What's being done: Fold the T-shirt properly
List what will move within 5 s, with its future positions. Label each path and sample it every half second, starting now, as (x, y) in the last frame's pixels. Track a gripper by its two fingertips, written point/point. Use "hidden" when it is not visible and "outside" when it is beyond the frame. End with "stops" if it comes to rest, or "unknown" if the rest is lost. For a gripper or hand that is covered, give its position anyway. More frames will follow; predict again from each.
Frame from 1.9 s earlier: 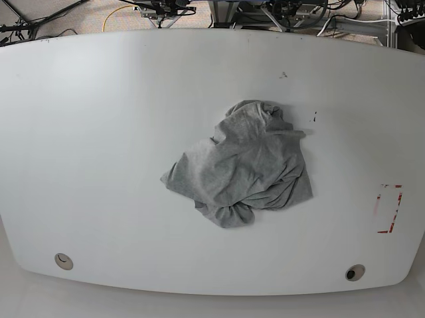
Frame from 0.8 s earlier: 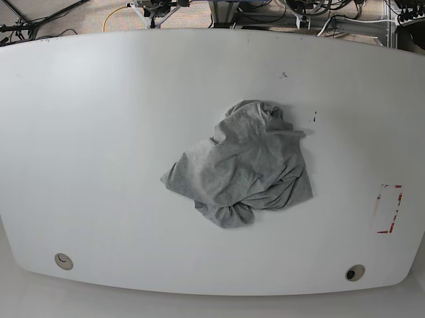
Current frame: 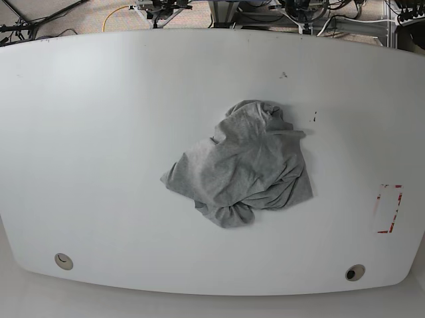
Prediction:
robot's left gripper: (297, 17)/(296, 17) (298, 18)/(297, 18) (302, 12)/(301, 12) (305, 14)/(304, 14) (307, 6)/(306, 6) (308, 1)/(307, 1) (313, 5)/(312, 5) (315, 8)/(314, 8) (317, 10)/(316, 10) (319, 6)/(318, 6) (323, 9)/(322, 9)
robot's right gripper: (165, 16)/(164, 16) (167, 13)/(166, 13) (165, 14)/(164, 14) (165, 16)/(164, 15) (163, 7)/(161, 7) (158, 2)/(157, 2) (155, 2)/(154, 2) outside outside (147, 1)/(146, 1) (144, 7)/(143, 7)

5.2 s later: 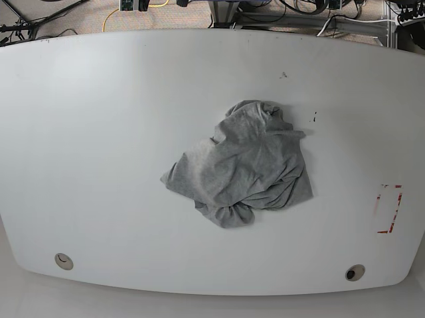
robot's left gripper: (322, 14)/(321, 13) (323, 29)/(322, 29) (328, 47)/(327, 47) (327, 62)/(326, 62) (327, 67)/(326, 67) (328, 70)/(327, 70) (328, 70)/(327, 70) (328, 70)/(327, 70) (328, 69)/(327, 69) (332, 70)/(331, 70) (332, 71)/(331, 70)
robot's right gripper: (143, 12)/(142, 12) (148, 28)/(147, 28) (150, 33)/(149, 33) (155, 33)/(154, 33) (155, 31)/(155, 31) (157, 23)/(157, 23) (157, 7)/(157, 7) outside outside (148, 9)/(147, 9) (144, 47)/(144, 47)

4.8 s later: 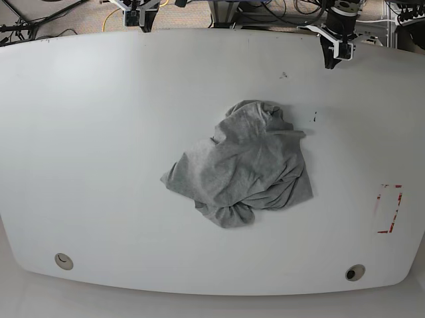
grey T-shirt: (244, 166) (244, 166) (244, 166) (244, 166) (244, 166) (244, 166) (245, 166) (248, 164) (252, 163) stops
robot's left gripper: (332, 71)/(331, 70) (332, 71)/(331, 71) (332, 79)/(331, 79) (332, 88)/(331, 88) (333, 99)/(330, 99) (345, 101)/(324, 98) stops
robot's right gripper: (147, 32)/(146, 32) (143, 68)/(142, 68) (156, 104)/(155, 105) (171, 138)/(170, 138) (199, 172)/(166, 183) (215, 201)/(185, 213) (228, 220)/(199, 228) (228, 200)/(201, 207) (241, 188)/(221, 196) (236, 194)/(226, 198) (231, 184)/(231, 184)

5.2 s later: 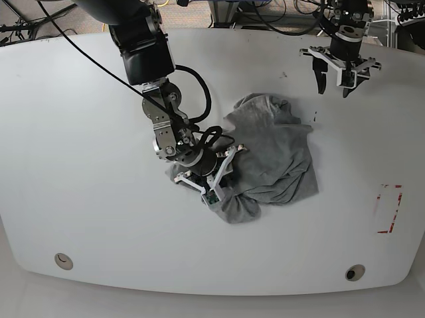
grey T-shirt: (251, 161) (251, 161) (251, 161) (250, 164) (246, 172) (240, 182) (229, 198) (217, 219) (201, 233) (187, 238) (187, 239)
robot's left gripper: (344, 99)/(324, 96) (344, 99)/(324, 96) (344, 99)/(324, 96) (344, 99)/(324, 96) (344, 97)/(324, 94) (346, 113)/(326, 110) (321, 129)/(301, 125) (298, 128)/(279, 120) (288, 134)/(270, 126) (263, 147)/(246, 138) (242, 152)/(226, 144)
robot's right gripper: (235, 183)/(227, 186) (242, 191)/(220, 200) (234, 191)/(223, 195) (231, 190)/(230, 190) (220, 223)/(219, 223) (186, 287)/(185, 287) outside outside outside outside outside

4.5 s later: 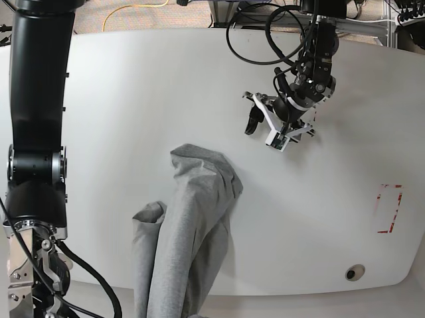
grey T-shirt: (187, 238) (187, 239) (187, 239) (186, 241) (185, 244) (183, 238) (190, 233) (198, 235) (213, 246) (242, 266) (254, 281)
robot's left gripper: (263, 147)/(246, 138) (242, 152)/(226, 144) (233, 167)/(215, 161) (239, 178)/(215, 171) (231, 181)/(225, 180) (231, 167)/(230, 167) (281, 174)/(280, 173) (321, 205)/(320, 204) (351, 260)/(349, 259) outside outside

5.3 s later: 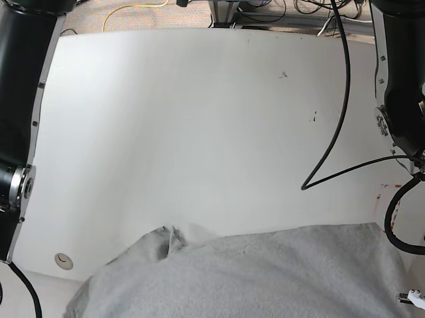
grey T-shirt: (247, 286) (242, 268) (230, 223) (222, 181) (227, 153) (236, 141) (237, 140) (237, 138) (238, 134) stops
robot's left gripper: outside (409, 304)/(407, 304) (378, 230)/(377, 229) (363, 133)/(362, 132) (375, 85)/(373, 84) (388, 77)/(387, 76) (391, 89)/(389, 89) (391, 76)/(390, 76) (399, 76)/(385, 68) (404, 78)/(381, 63) outside/(418, 93)
robot's right gripper: outside outside (61, 277)/(60, 277) (81, 176)/(80, 176) (92, 115)/(91, 115) (103, 88)/(102, 88) (103, 92)/(102, 92) (106, 77)/(105, 77) (110, 69)/(104, 69) (136, 68)/(104, 71) (138, 87)/(110, 93)

